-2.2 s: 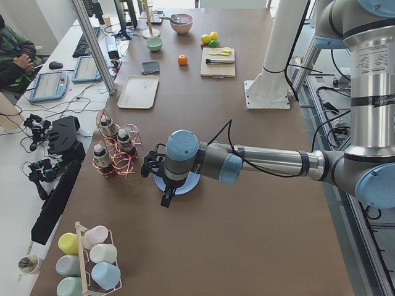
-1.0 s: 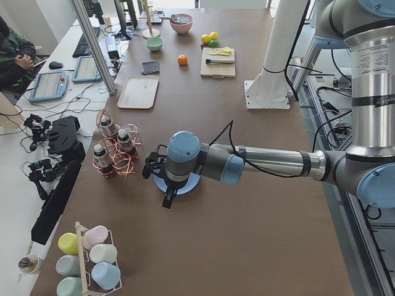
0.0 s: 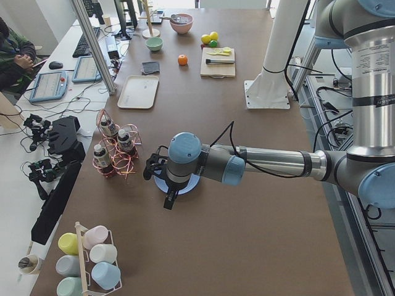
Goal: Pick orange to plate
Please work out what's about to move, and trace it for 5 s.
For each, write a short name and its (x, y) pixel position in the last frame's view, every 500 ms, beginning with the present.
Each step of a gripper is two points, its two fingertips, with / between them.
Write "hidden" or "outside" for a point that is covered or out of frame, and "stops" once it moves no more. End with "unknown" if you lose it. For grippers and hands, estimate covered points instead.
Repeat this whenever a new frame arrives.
blue plate: (177, 177) (177, 177) (177, 177) (177, 177) (177, 177) (177, 176) (178, 175) (178, 174) (180, 172) (182, 170) (181, 157)
robot's left gripper: (169, 205)/(177, 184) (170, 205)/(178, 184) (170, 207)/(178, 186) (163, 200)/(173, 180) (156, 203)/(167, 184) (153, 199)/(162, 181) (158, 196)/(166, 179) (161, 196)/(169, 180) (169, 199)/(176, 184) (174, 196)/(176, 191) (176, 185)/(177, 184)
robot's right gripper: (198, 5)/(199, 1) (198, 5)/(199, 1) (198, 5)/(199, 0) (195, 4)/(196, 0) (190, 10)/(191, 6) (184, 23)/(186, 19) (182, 38)/(185, 33) (182, 46)/(184, 40) (180, 47)/(182, 42) stops

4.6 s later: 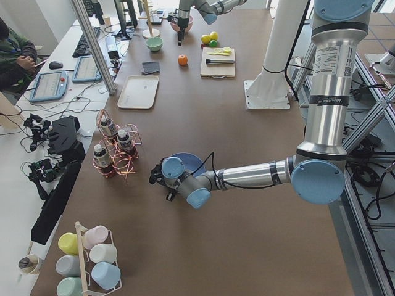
blue plate: (182, 170) (180, 152) (179, 133) (179, 108) (182, 93) (188, 89) (193, 85) (198, 85) (202, 88) (199, 89) (195, 90)
orange: (183, 60) (183, 60) (183, 60) (183, 60) (183, 60) (183, 60) (183, 60) (181, 58) (179, 54) (179, 53) (178, 51)
robot's left gripper: (175, 194)/(176, 191) (175, 178)/(175, 177) (169, 149)/(169, 148) (173, 120)/(173, 120) (178, 107)/(179, 106) (190, 97)/(190, 96) (193, 96)/(193, 95) (196, 99)/(196, 98) (200, 100)/(200, 99) (194, 101)/(194, 100) (192, 106)/(192, 100)
robot's right gripper: (180, 48)/(182, 43) (180, 49)/(182, 44) (180, 51)/(182, 45) (178, 54)/(181, 48) (177, 60)/(179, 53) (179, 63)/(181, 56) (180, 65)/(182, 58) (181, 66)/(182, 60) (177, 60)/(179, 55) (176, 57)/(178, 53) (176, 56)/(178, 52)

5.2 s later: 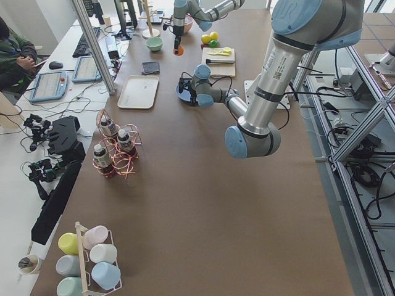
orange: (178, 51) (183, 59) (188, 68) hidden hidden hidden hidden hidden (193, 88) stops
robot's left gripper: (190, 105)/(191, 95) (174, 104)/(177, 91) (158, 106)/(165, 95) (147, 115)/(155, 103) (144, 118)/(153, 106) (143, 119)/(151, 107) (143, 119)/(151, 107) (146, 128)/(153, 116) (150, 137)/(158, 123) (147, 160)/(157, 145) (153, 187)/(164, 169)
robot's right gripper: (176, 56)/(178, 52) (178, 61)/(180, 57) (184, 73)/(185, 68) (189, 88)/(190, 82) (190, 94)/(191, 88) (189, 94)/(191, 86) (182, 81)/(186, 74) (177, 56)/(181, 50) (177, 34)/(179, 28) (187, 14)/(187, 9) (197, 7)/(196, 2)

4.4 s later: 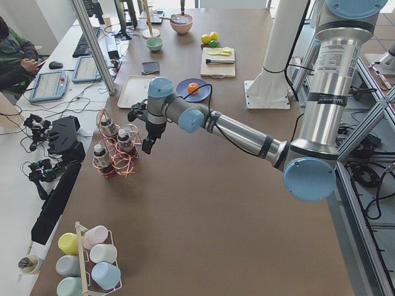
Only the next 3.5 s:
robot's left gripper: (148, 153)/(158, 139) (149, 179)/(160, 162) (163, 205)/(173, 186) (165, 210)/(175, 190) stops
robot's right gripper: (183, 18)/(184, 12) (195, 8)/(194, 3) (199, 7)/(199, 3) (199, 7)/(199, 3) (198, 7)/(198, 3) (195, 5)/(195, 1) stops

